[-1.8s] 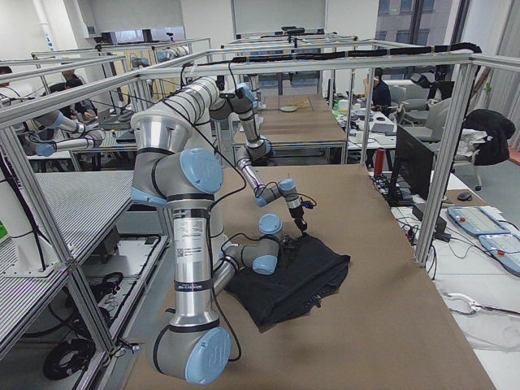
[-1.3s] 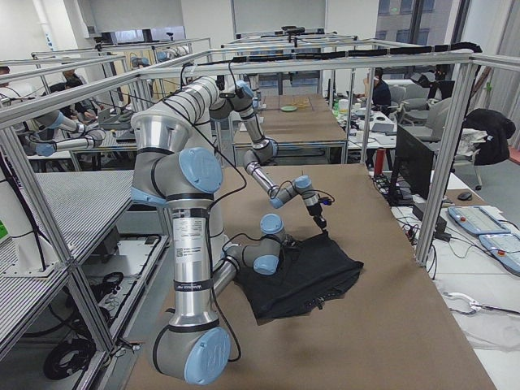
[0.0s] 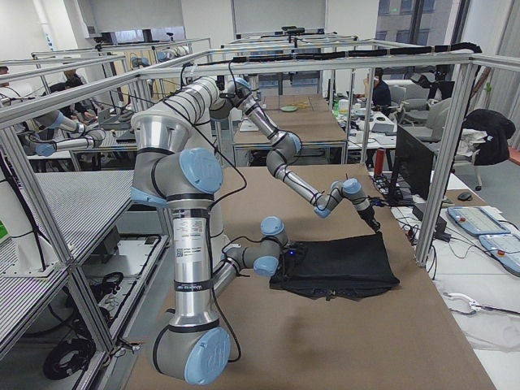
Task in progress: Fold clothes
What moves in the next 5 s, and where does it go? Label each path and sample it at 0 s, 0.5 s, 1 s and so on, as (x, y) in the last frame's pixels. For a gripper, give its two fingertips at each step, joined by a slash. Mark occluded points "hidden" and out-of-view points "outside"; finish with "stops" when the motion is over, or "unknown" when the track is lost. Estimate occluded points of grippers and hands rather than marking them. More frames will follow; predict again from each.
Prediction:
black garment: (335, 267) (335, 268) (335, 269) (335, 269) (335, 269) (335, 269) (335, 269) (334, 270) (330, 272) (327, 274) (325, 275)
left gripper: (290, 259)/(292, 258) (289, 264)/(290, 261) (288, 268)/(289, 265) (285, 272)/(287, 268) (281, 277)/(283, 273) (282, 277)/(283, 274) (282, 278)/(283, 275) (281, 280)/(282, 278) (275, 285)/(277, 283) (272, 288)/(273, 285) (271, 288)/(272, 284)
right gripper: (378, 233)/(379, 232) (380, 230)/(381, 228) (382, 226)/(383, 224) (382, 224)/(383, 221) (379, 225)/(380, 222) (378, 226)/(379, 223) (377, 227)/(378, 224) (376, 228)/(378, 225) stops

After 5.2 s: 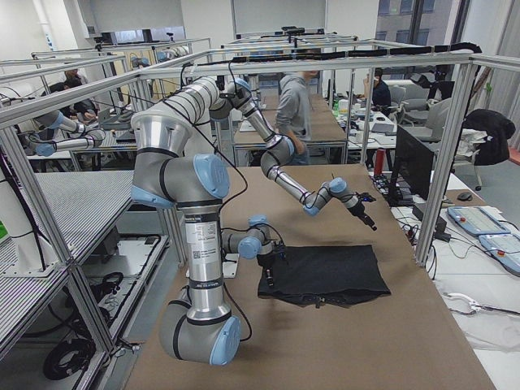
left gripper: (271, 288)/(271, 284) (269, 288)/(272, 285) (267, 289)/(273, 287) (261, 292)/(268, 291) (259, 293)/(265, 293) (261, 291)/(265, 291) (263, 289)/(265, 289) (262, 285)/(263, 285) (259, 280)/(261, 280) stops
right gripper: (374, 231)/(376, 228) (374, 231)/(376, 228) (374, 231)/(376, 228) (374, 231)/(376, 228) (374, 231)/(376, 228) (373, 231)/(376, 229) (373, 231)/(376, 229) (347, 231)/(352, 229) (303, 230)/(311, 229) (282, 233)/(291, 233) (272, 239)/(280, 238)

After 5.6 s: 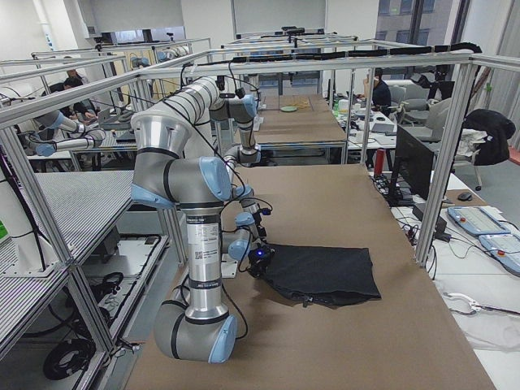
black garment: (318, 275) (317, 273) (315, 272) (317, 271) (328, 273) (335, 276) (341, 276) stops
left gripper: (258, 279)/(259, 279) (256, 273)/(257, 273) (254, 267)/(255, 267) (262, 261)/(263, 261) (302, 266)/(304, 266) (332, 276)/(334, 276) (358, 285)/(367, 287) (365, 300)/(368, 295) outside outside outside
right gripper: (261, 245)/(268, 245) (262, 236)/(267, 236) (264, 227)/(266, 227) (279, 218)/(280, 218) (321, 220)/(322, 219) (346, 230)/(348, 229) (362, 229)/(373, 229) (364, 226)/(369, 224) (350, 204)/(355, 202) (328, 172)/(334, 170) (316, 157)/(323, 156)

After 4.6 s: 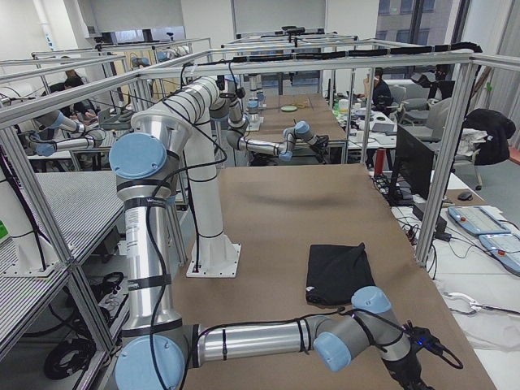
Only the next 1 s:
right gripper: (322, 163)/(328, 162) (315, 155)/(321, 153) (307, 146)/(313, 145)

